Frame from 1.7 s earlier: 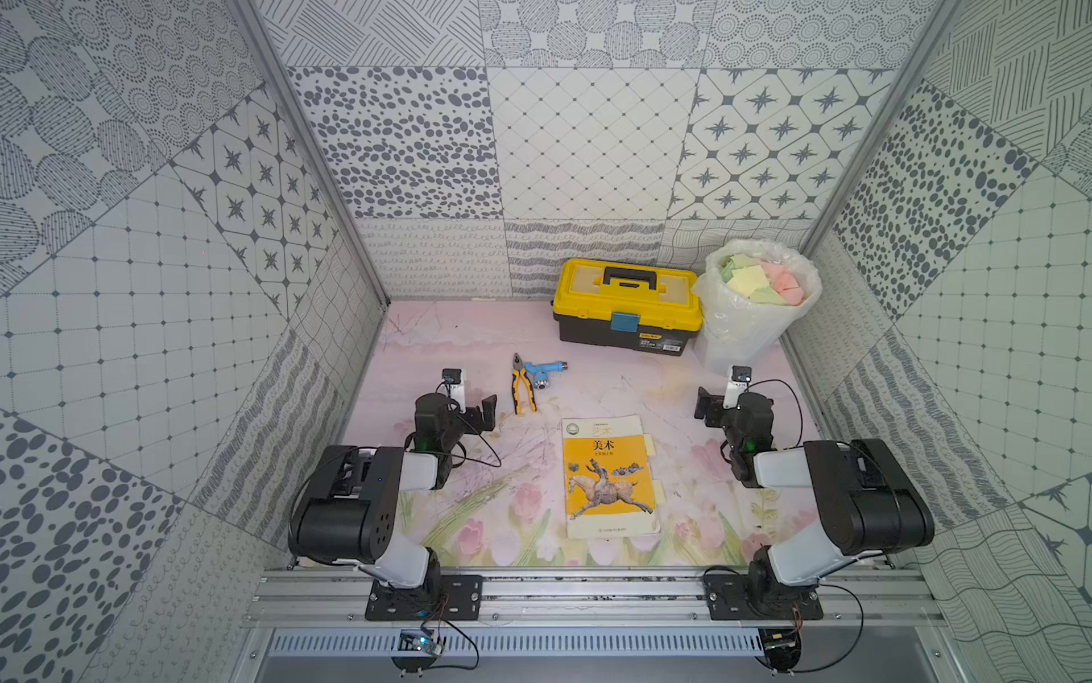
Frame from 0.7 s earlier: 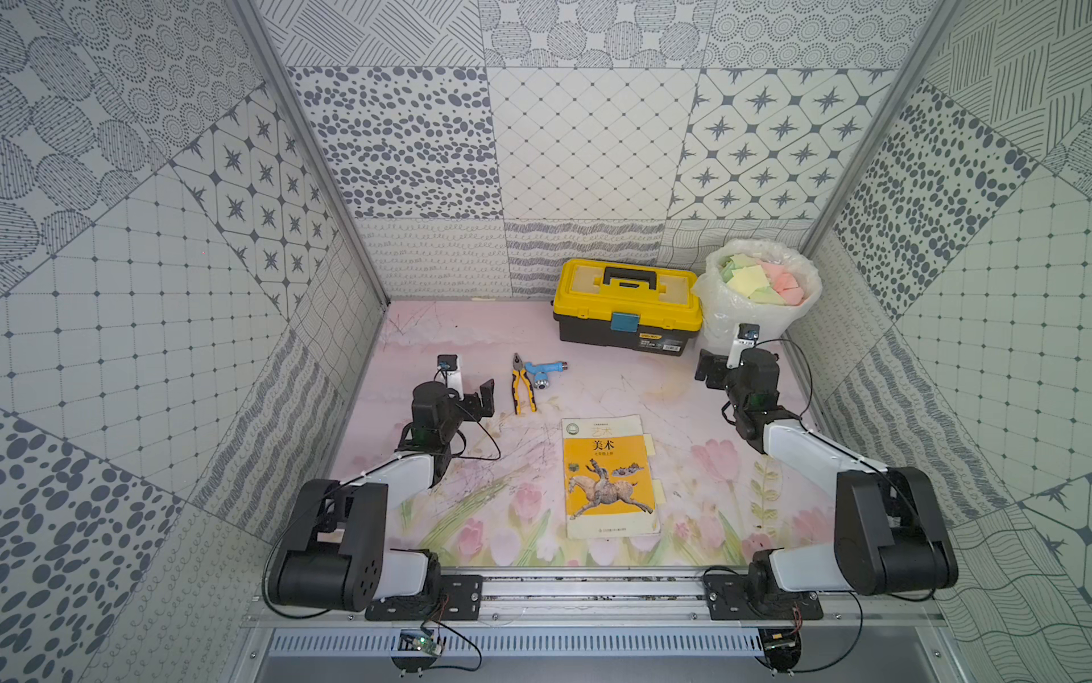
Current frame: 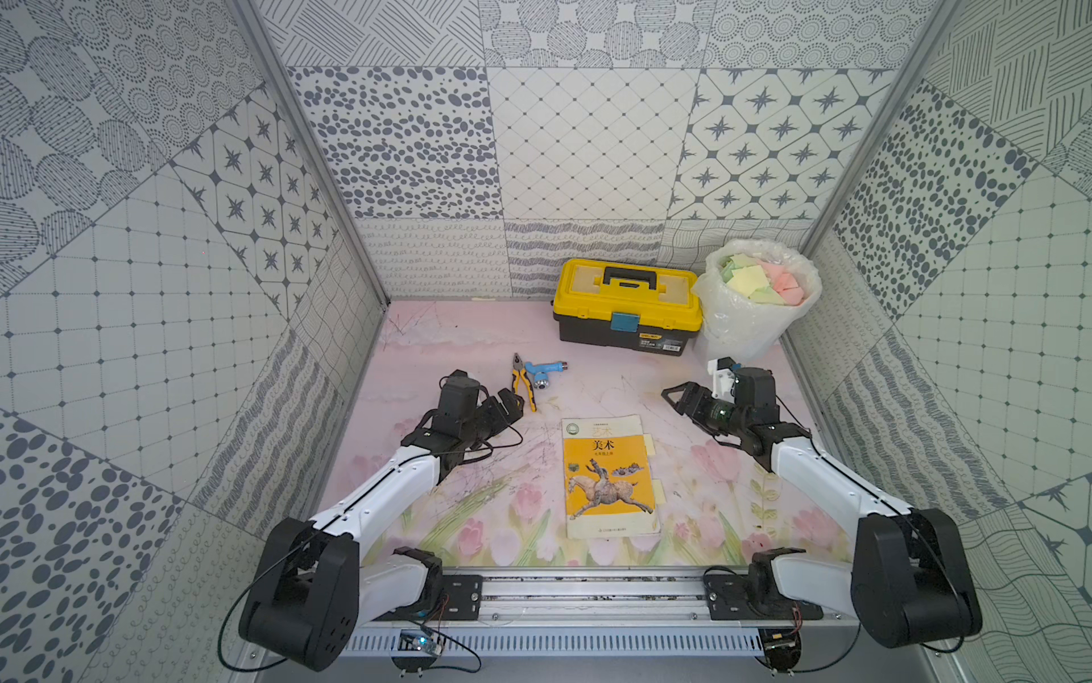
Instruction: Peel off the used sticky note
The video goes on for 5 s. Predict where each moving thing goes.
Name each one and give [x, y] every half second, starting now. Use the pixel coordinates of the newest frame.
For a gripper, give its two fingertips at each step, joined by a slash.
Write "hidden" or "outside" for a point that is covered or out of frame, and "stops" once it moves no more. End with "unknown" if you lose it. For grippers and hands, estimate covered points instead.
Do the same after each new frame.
yellow art textbook: [609, 476] [609, 476] [609, 476] [609, 475] [607, 477] [603, 481] [601, 483] [601, 484] [595, 485] [583, 485] [570, 485]
left gripper: [522, 400]/[505, 389] [549, 407]/[531, 393] [575, 415]/[558, 396] [578, 412]/[561, 393] [596, 406]/[579, 386] [618, 403]/[604, 380] [627, 414]/[618, 390] [623, 422]/[617, 406] [605, 428]/[601, 419] [568, 436]/[562, 429] [532, 444]/[524, 438]
right gripper: [662, 393]/[686, 384] [653, 416]/[669, 414] [643, 439]/[652, 444] [645, 436]/[648, 439] [638, 437]/[641, 441] [626, 442]/[630, 445] stops

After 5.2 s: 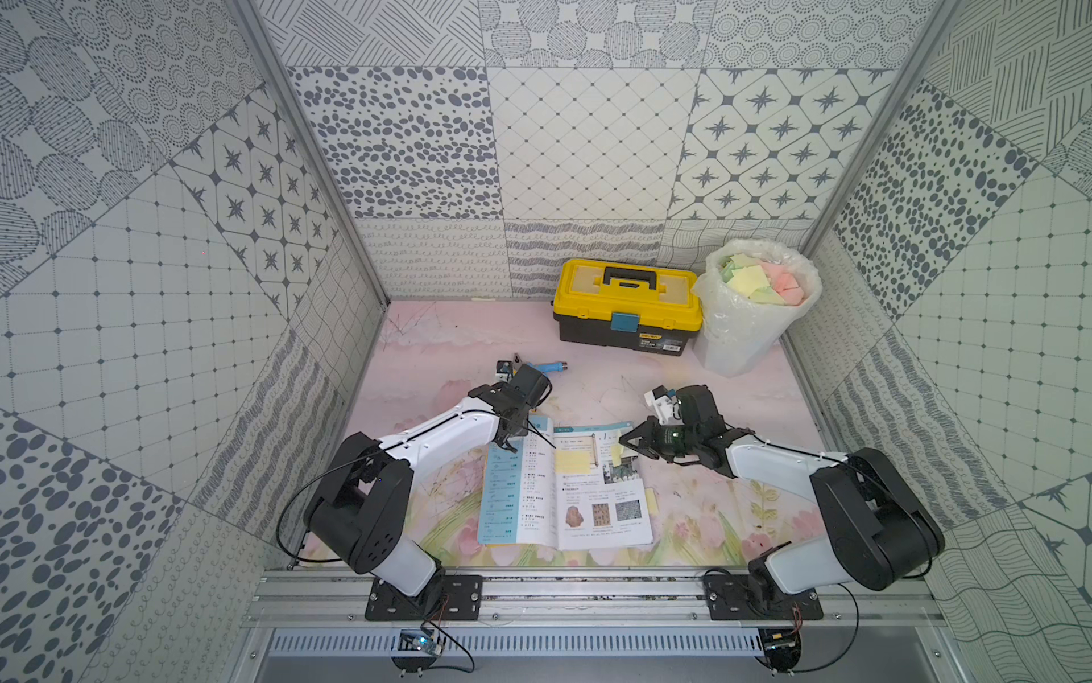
yellow sticky note: [619, 452] [620, 453] [621, 454] [621, 454] [621, 454] [621, 453] [622, 451] [623, 446] [636, 412] [668, 361] [747, 287]
left gripper: [517, 447]/[508, 442] [548, 449]/[542, 441] [580, 450]/[575, 439] [605, 461]/[602, 450] [616, 471]/[612, 461] [618, 473]/[613, 463] [617, 472]/[612, 462] [616, 470]/[611, 459] [616, 466]/[612, 455] [619, 456]/[615, 444] [614, 437]/[611, 427]
right gripper: [619, 439]/[623, 442] [621, 440]/[624, 444] [622, 442]/[626, 445] [622, 441]/[625, 445] [621, 441]/[625, 444] [622, 438]/[625, 442] [625, 435]/[629, 439] [630, 430]/[633, 434] [647, 404]/[650, 407] [680, 362]/[684, 365] [763, 292]/[766, 295]

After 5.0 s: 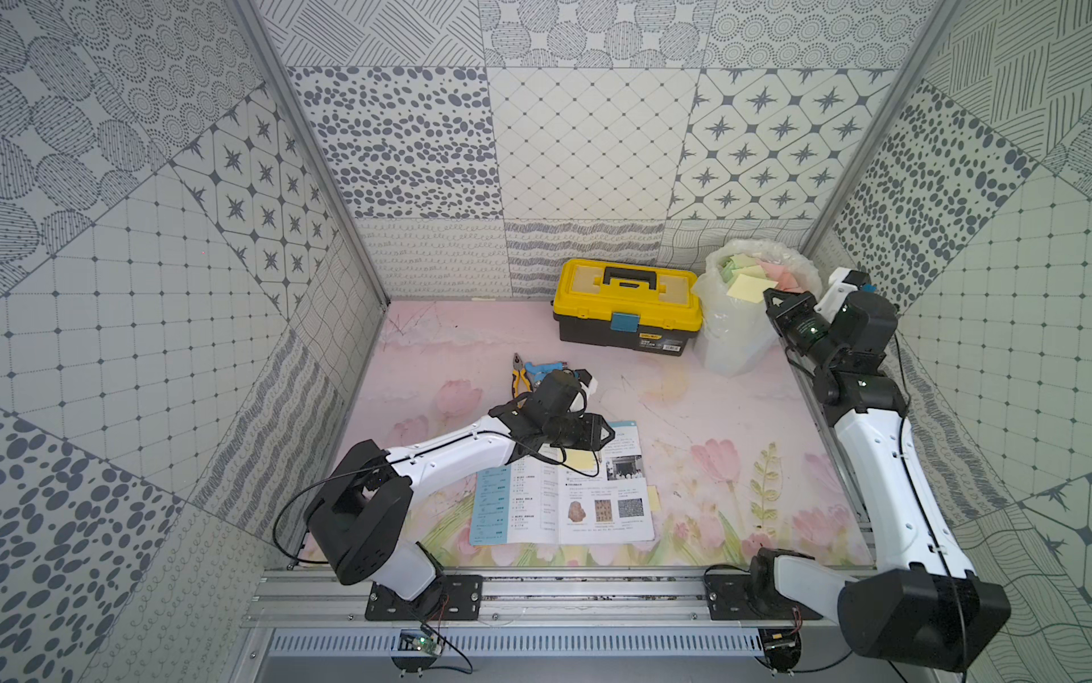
yellow sticky note: [747, 287] [781, 268] [770, 273] [765, 277] stops
left gripper: [614, 437]/[611, 427] [604, 434]/[601, 423] [601, 432]/[597, 423] [597, 434]/[594, 425] [589, 444]/[586, 434] [578, 458]/[575, 449] stops
right gripper: [763, 292]/[766, 295] [792, 268]/[795, 273] [783, 256]/[800, 251] [766, 270]/[786, 263] [698, 325]/[716, 317] [597, 408]/[611, 398] [578, 447]/[589, 451] [578, 454]/[589, 458] [575, 451]/[585, 456] stops

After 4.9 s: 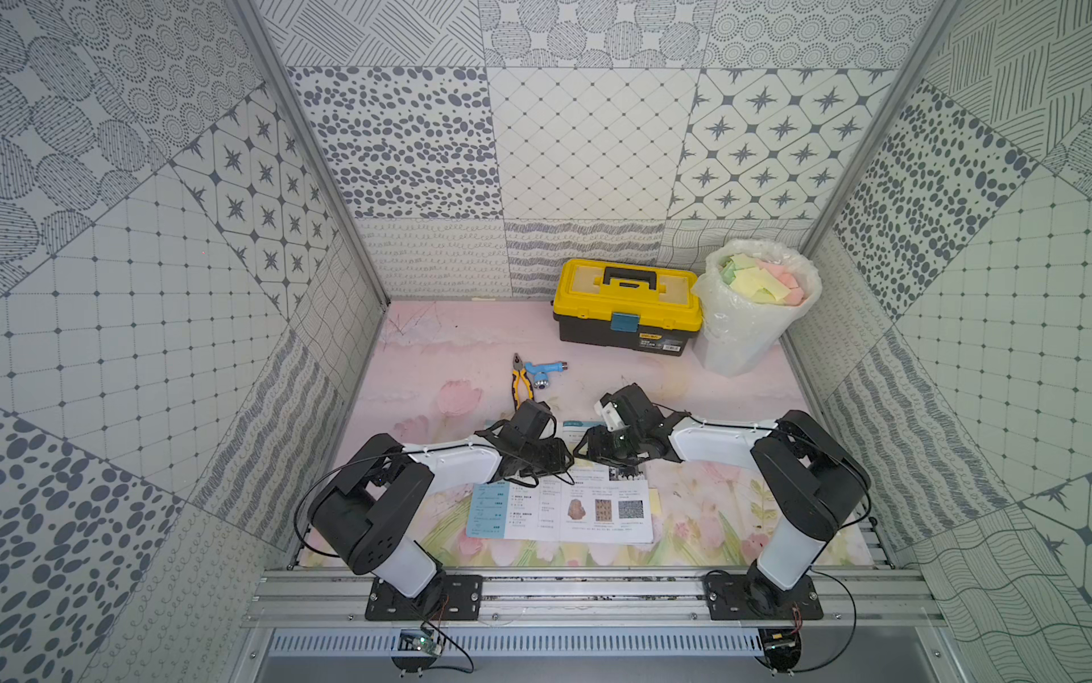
yellow sticky note: [577, 456] [576, 455] [574, 454] [571, 449] [572, 432] [601, 390] [664, 331] [739, 280] [764, 270] stops
right gripper: [573, 451]/[580, 456] [574, 453]/[579, 457] [574, 454]/[578, 458] [568, 448]/[572, 451] [567, 433]/[570, 436] [598, 391]/[601, 395] [663, 334]/[666, 339] [735, 283]/[739, 288] [764, 264]/[774, 264] [773, 260]/[792, 253] [754, 285]/[773, 278]

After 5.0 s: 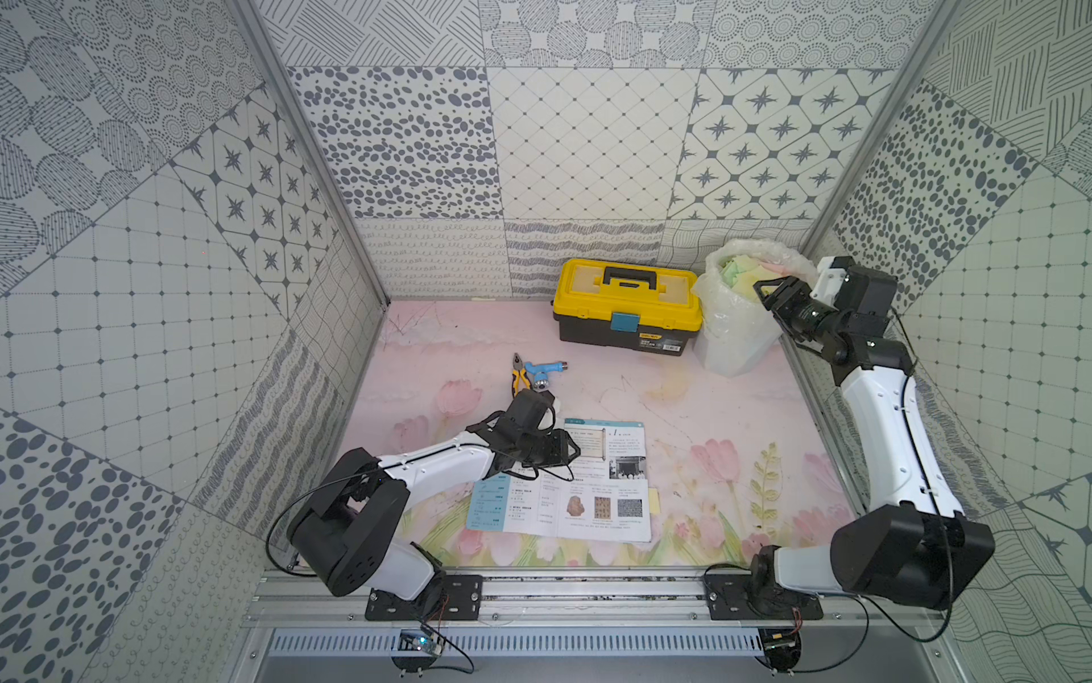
yellow sticky note: [642, 502] [642, 502] [642, 502] [642, 502] [642, 502] [641, 500] [634, 491] [622, 488] stops
left gripper: [582, 454]/[578, 446] [585, 454]/[582, 446] [588, 449]/[584, 440] [590, 444]/[587, 435] [593, 440]/[589, 431] [594, 438]/[591, 430] [599, 438]/[595, 429] [615, 441]/[610, 429] [617, 445]/[613, 433] [599, 445]/[596, 434] [565, 439]/[563, 427]
right gripper: [754, 285]/[773, 278] [660, 403]/[679, 393] [656, 440]/[672, 435] [652, 477]/[665, 477] [650, 498]/[657, 501] [647, 494]/[650, 497] [637, 481]/[641, 484] [616, 476]/[619, 480] [607, 475]/[611, 478] [611, 474]/[614, 477] [619, 471]/[623, 475]

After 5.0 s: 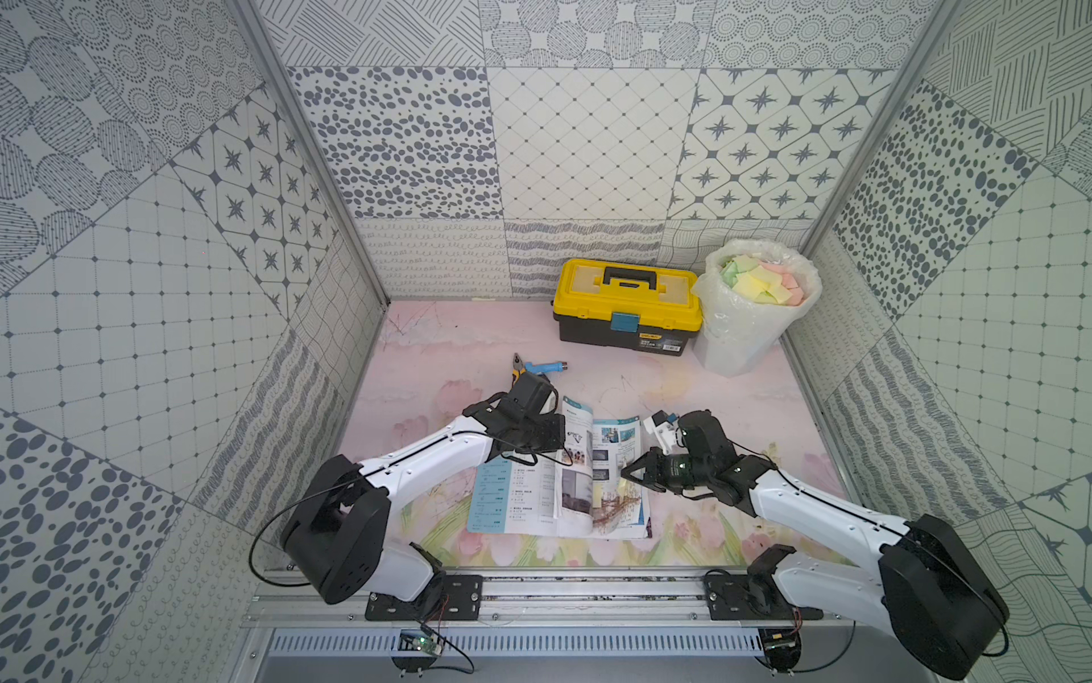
yellow sticky note: [626, 487] [629, 489] [631, 493] [633, 497] [633, 499] [633, 499] [634, 498] [637, 496] [638, 482] [646, 439] [659, 406]
left gripper: [565, 439]/[563, 427] [505, 473]/[498, 467] [515, 472]/[511, 460] [548, 470]/[547, 453] [590, 499]/[589, 488] [614, 516]/[614, 506] [624, 517]/[626, 507] stops
right gripper: [619, 471]/[623, 475] [624, 474]/[627, 478] [627, 478]/[630, 482] [630, 482]/[634, 486] [633, 485]/[636, 488] [633, 484]/[636, 488] [634, 483]/[638, 487] [637, 483]/[640, 486] [640, 470]/[644, 473] [653, 433]/[656, 436] [667, 403]/[671, 406]

